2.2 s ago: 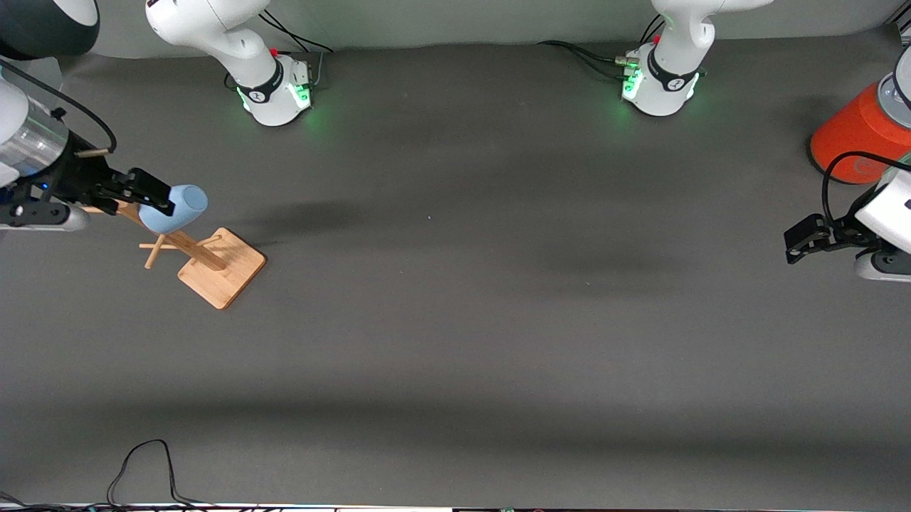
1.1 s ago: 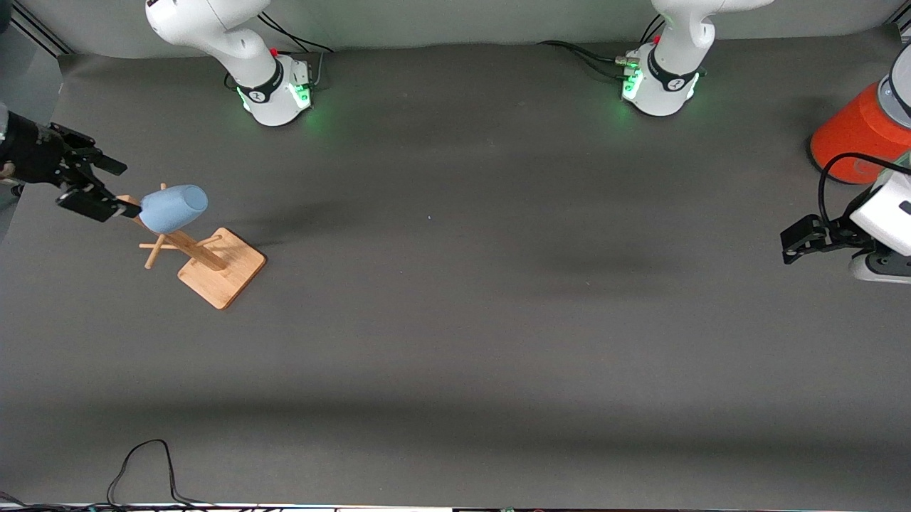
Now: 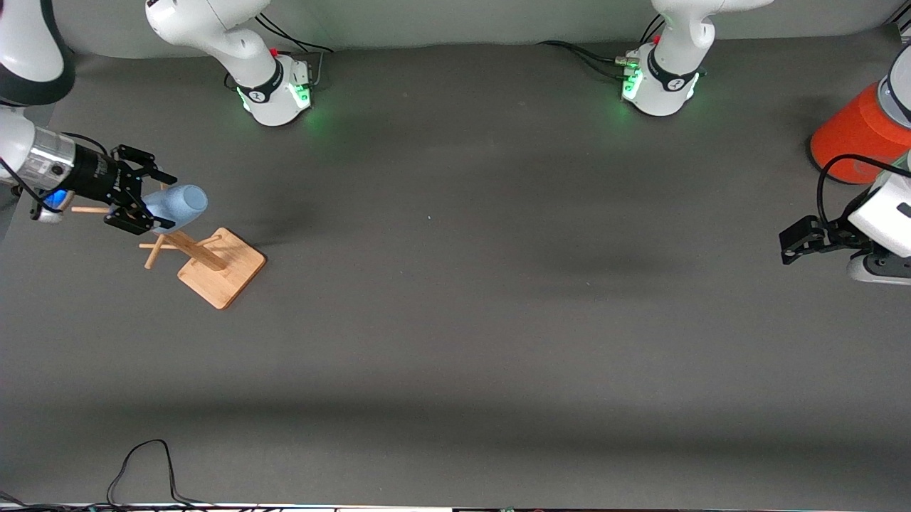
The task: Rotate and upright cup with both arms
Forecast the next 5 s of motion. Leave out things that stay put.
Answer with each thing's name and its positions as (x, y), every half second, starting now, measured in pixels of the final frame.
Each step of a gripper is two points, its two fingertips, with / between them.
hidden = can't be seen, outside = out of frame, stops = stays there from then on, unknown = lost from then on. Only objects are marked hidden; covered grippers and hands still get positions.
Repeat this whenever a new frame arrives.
light blue cup: (175, 208) (175, 208) (176, 206) (182, 199) (225, 193) (299, 199) (409, 218) (473, 218) (501, 219) (496, 228) (492, 238)
robot's left gripper: (786, 259)/(851, 263) (786, 259)/(850, 264) (786, 260)/(849, 264) (785, 260)/(848, 265) (784, 260)/(848, 265) (784, 260)/(848, 265) (783, 260)/(847, 265) (786, 259)/(850, 263) (785, 253)/(849, 257) (775, 254)/(837, 259) (765, 260)/(824, 265)
robot's right gripper: (174, 183)/(173, 224) (184, 190)/(182, 229) (191, 195)/(190, 227) (187, 187)/(185, 221) (226, 174)/(228, 207) (307, 186)/(323, 216) (412, 206)/(433, 234) (478, 206)/(496, 231) (500, 203)/(509, 229) (484, 212)/(489, 237) (489, 210)/(500, 243)

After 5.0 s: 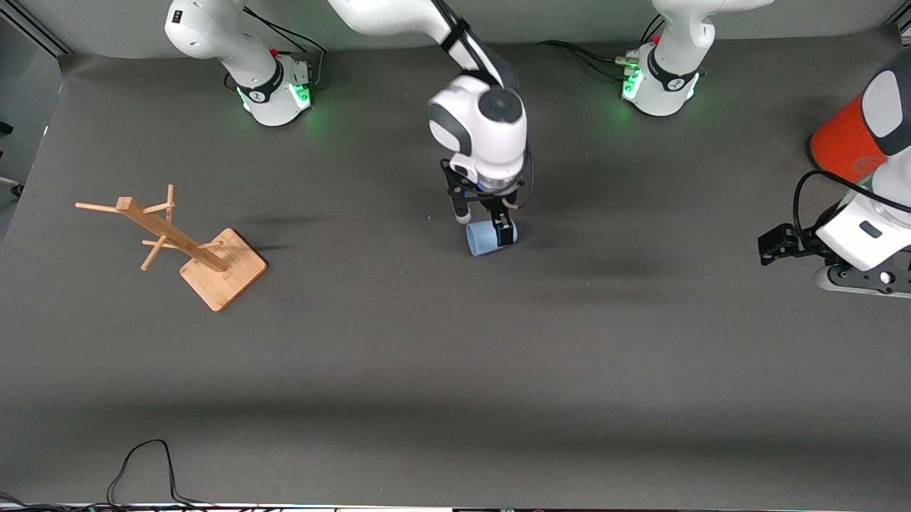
light blue cup: (491, 236) (499, 255) (508, 273) (521, 288) (534, 299) (544, 303) (545, 304) hidden hidden (518, 294) hidden
robot's left gripper: (765, 260)/(825, 265) (717, 258)/(775, 263) (570, 271)/(621, 269) (482, 297)/(524, 293) (493, 300)/(530, 300) (538, 350)/(580, 346) (534, 349)/(573, 344) (550, 339)/(572, 340) (536, 334)/(562, 335) (522, 339)/(563, 337) (500, 316)/(538, 312)
robot's right gripper: (490, 211)/(499, 243) (405, 215)/(432, 249) (266, 240)/(306, 265) (149, 243)/(196, 252) (155, 229)/(204, 234) (187, 234)/(238, 236) (184, 247)/(238, 247) (160, 258)/(212, 258) (141, 250)/(192, 250) (140, 244)/(192, 243) (127, 236)/(178, 234)

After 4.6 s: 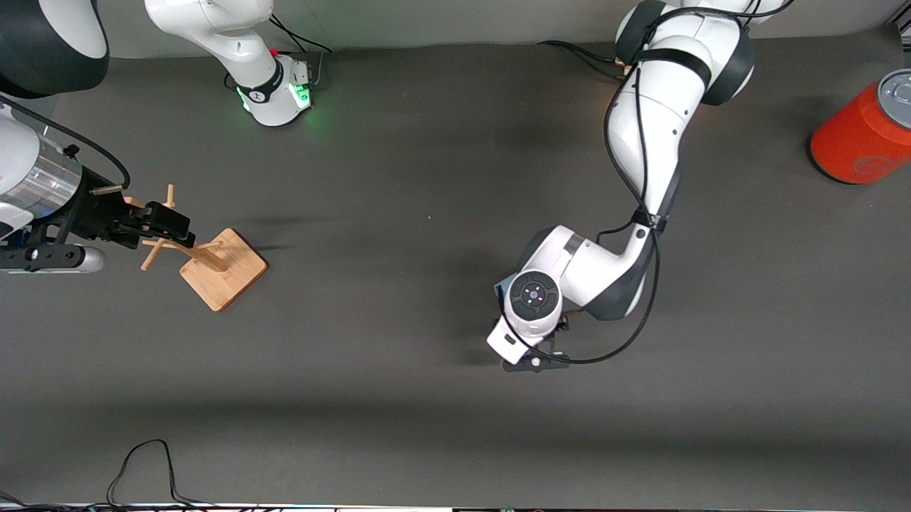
light blue cup: (518, 294) hidden hidden hidden hidden (514, 296) (499, 291) (497, 279) (488, 274) (483, 270) (478, 267)
robot's left gripper: (510, 332)/(550, 328) (503, 309)/(541, 308) (519, 302)/(539, 303) (528, 296)/(533, 296) (545, 305)/(549, 305) (530, 311)/(533, 311) (513, 292)/(516, 292) (511, 280)/(515, 280) (503, 277)/(506, 277) (496, 276)/(507, 274) (481, 277)/(517, 268)
robot's right gripper: (139, 243)/(190, 242) (120, 234)/(171, 233) (109, 222)/(159, 223) (101, 201)/(151, 203) (82, 186)/(135, 188) (78, 170)/(133, 172) (78, 169)/(133, 172) (78, 164)/(133, 167) (84, 163)/(139, 166) (87, 152)/(142, 154) (85, 146)/(141, 148)

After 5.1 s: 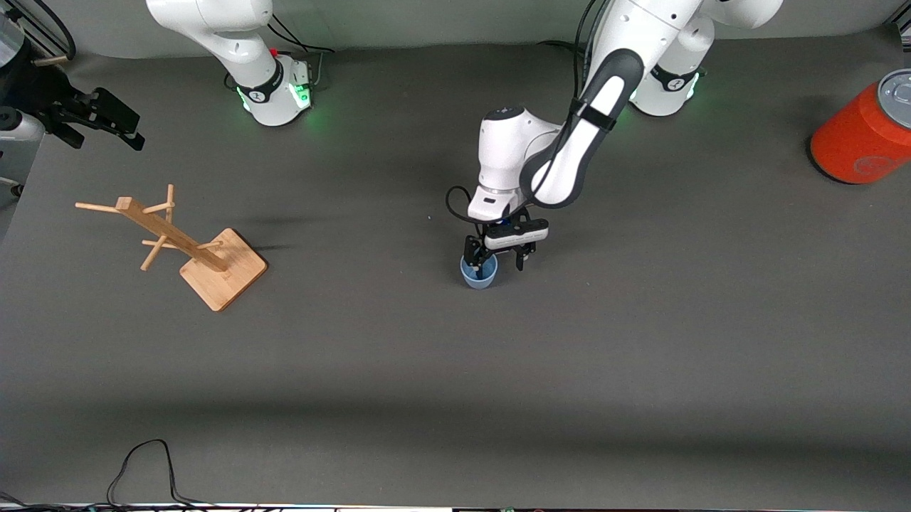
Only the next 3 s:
robot's left gripper: (481, 277)/(517, 269) (501, 292)/(542, 282) (557, 316)/(606, 310) (648, 311)/(704, 311) (721, 253)/(780, 248) (765, 219)/(824, 215) (774, 210)/(833, 207)
robot's right gripper: (84, 144)/(139, 146) (86, 151)/(141, 153) (85, 153)/(140, 155) (85, 157)/(140, 160) (93, 164)/(146, 166) stops

